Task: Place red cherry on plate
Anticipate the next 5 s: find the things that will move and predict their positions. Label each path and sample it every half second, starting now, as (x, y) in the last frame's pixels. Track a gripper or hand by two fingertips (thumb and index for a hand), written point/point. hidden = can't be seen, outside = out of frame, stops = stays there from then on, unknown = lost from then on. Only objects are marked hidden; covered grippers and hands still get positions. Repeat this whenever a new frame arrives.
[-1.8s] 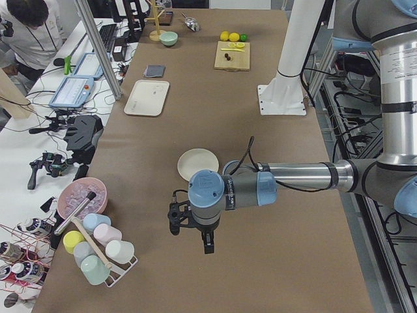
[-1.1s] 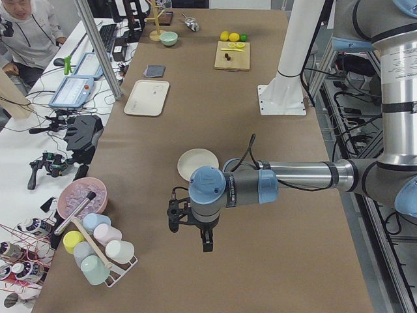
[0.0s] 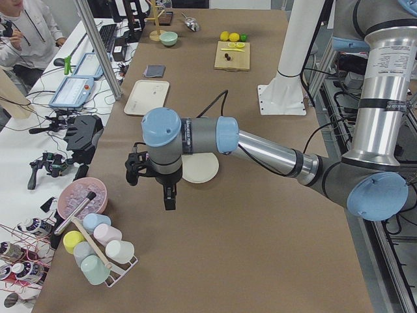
round cream plate: (198, 166) (198, 166) (198, 166) (198, 166) (198, 166) (194, 161) (189, 145) (183, 123) (178, 101) (196, 95) (213, 89)
hand on the left: (18, 32)/(22, 35) (34, 35)/(38, 38) (47, 38)/(51, 41) (52, 41)/(56, 45) (57, 45)/(61, 49) (59, 46)/(62, 50) (52, 40)/(55, 44) (41, 30)/(44, 34) (30, 21)/(34, 24) outside outside
hand on the right: (59, 45)/(64, 44) (60, 45)/(65, 44) (62, 41)/(66, 39) (65, 23)/(69, 23) (67, 6)/(72, 7) (53, 21)/(50, 24) (48, 25)/(43, 29) (53, 16)/(50, 19) (58, 7)/(57, 10) outside outside
robot's left gripper: (173, 208)/(173, 182) (170, 185)/(170, 162) (176, 188)/(176, 168) (184, 189)/(184, 171) (188, 187)/(189, 171) (190, 180)/(190, 175) (189, 176)/(189, 175) (185, 156)/(185, 155) (179, 118)/(179, 117) (200, 103)/(200, 102) (218, 101)/(218, 100)

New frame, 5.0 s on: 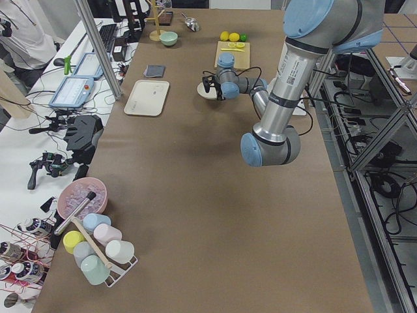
hand on the left: outside outside (40, 37)/(44, 41) (42, 29)/(50, 34) (45, 21)/(55, 28) (48, 16)/(60, 25) (52, 28)/(60, 34) (56, 39)/(61, 43) (60, 49)/(62, 53) (62, 57)/(64, 61) (62, 57)/(65, 62)
hand on the right: outside outside (53, 27)/(56, 31) (57, 20)/(61, 23) (60, 13)/(66, 15) (63, 10)/(70, 11) (64, 21)/(69, 23) (65, 32)/(67, 36) (66, 40)/(67, 44) stops
robot's left gripper: (217, 101)/(217, 100) (222, 104)/(222, 103) (214, 111)/(210, 100) (191, 137)/(191, 121) (171, 176)/(175, 156) (175, 214)/(180, 192) (173, 216)/(179, 194) (173, 216)/(178, 193) (175, 218)/(181, 195) stops
robot's right gripper: (207, 3)/outside (207, 3)/outside (208, 3)/outside (208, 3)/outside (208, 4)/outside (209, 5)/outside (208, 6)/(210, 1) (203, 5)/(205, 2) (200, 10)/(201, 8) (202, 14)/(202, 13) (209, 38)/(207, 35)

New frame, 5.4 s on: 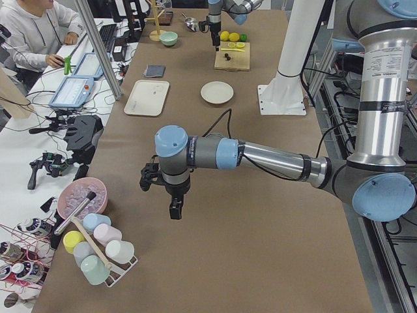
dark red cherry pair: (227, 57) (227, 57) (227, 57) (227, 57) (227, 57) (227, 57) (227, 57) (223, 56) (221, 62) (221, 72) (221, 82)
hand on the right: (66, 40)/(67, 44) (79, 37)/(83, 39) (93, 33)/(100, 33) (102, 31)/(111, 30) (91, 34)/(98, 36) (79, 38)/(85, 41) (68, 42)/(72, 47) stops
robot's right gripper: (216, 52)/(213, 47) (224, 56)/(221, 51) (227, 58)/(224, 52) (227, 57)/(224, 51) (227, 57)/(224, 51) (227, 58)/(224, 53) (227, 59)/(225, 55) (225, 58)/(224, 56) (211, 53)/(210, 51) (209, 58)/(208, 57) (217, 79)/(217, 78)

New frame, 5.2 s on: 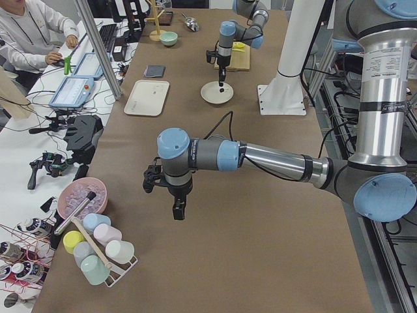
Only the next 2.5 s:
dark red cherry pair: (222, 87) (222, 92) (222, 96) stops
robot's right gripper: (220, 87)/(219, 85) (218, 88)/(218, 83) (205, 63)/(206, 56) (200, 31)/(200, 24) (201, 11)/(202, 5) (202, 6)/(204, 0)

